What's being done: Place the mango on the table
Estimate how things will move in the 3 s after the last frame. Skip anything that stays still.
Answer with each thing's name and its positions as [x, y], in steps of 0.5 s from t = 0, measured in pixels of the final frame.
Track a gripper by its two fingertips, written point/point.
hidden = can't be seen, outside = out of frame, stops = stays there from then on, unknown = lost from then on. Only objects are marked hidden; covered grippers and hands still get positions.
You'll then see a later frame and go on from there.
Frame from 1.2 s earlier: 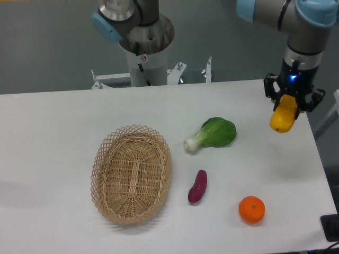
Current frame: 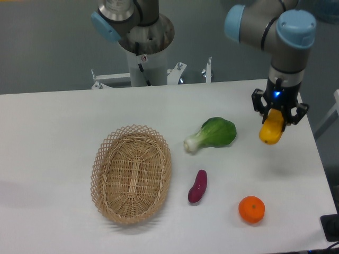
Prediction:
yellow mango: [272, 126] [261, 140] [251, 155] [240, 169] stops
black robot gripper: [264, 123]/[283, 130] [253, 137]/[273, 144] [243, 150]/[262, 159] [232, 164]/[252, 173] [254, 141]/[279, 152] [276, 118]/[307, 131] [298, 96]/[334, 111]

